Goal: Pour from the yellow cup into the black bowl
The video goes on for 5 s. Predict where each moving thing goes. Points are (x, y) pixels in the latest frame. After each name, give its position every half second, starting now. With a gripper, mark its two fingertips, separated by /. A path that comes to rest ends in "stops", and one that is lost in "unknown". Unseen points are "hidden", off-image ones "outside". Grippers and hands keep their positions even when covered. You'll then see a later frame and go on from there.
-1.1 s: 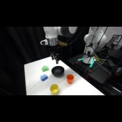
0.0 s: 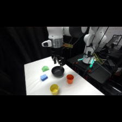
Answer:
yellow cup: (55, 89) (55, 89) (55, 89) (55, 90) (55, 90) (55, 90) (55, 91) (50, 81) (51, 69) (55, 64) (57, 66)
gripper: (55, 63)/(61, 68) (54, 71)/(61, 77) (53, 79)/(61, 87) (54, 86)/(61, 94) (56, 90)/(62, 98) (58, 94)/(59, 95) (57, 93)/(58, 93) (53, 82)/(53, 82) (52, 69)/(52, 69) (55, 62)/(55, 62) (60, 63)/(60, 63)

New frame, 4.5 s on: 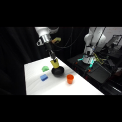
yellow cup: (55, 63) (58, 66) (59, 68) (57, 67) (54, 66) (51, 66) (49, 69) (47, 72) (48, 77) (50, 80) (50, 81)
gripper: (55, 62)/(55, 62) (60, 63)/(60, 63) (59, 66)/(59, 66) (58, 67)/(58, 67) (55, 66)/(56, 66) (50, 62)/(50, 62) (49, 64)/(49, 65) (48, 72)/(48, 72) (49, 77)/(49, 78) (50, 81)/(51, 81) (50, 81)/(50, 82)

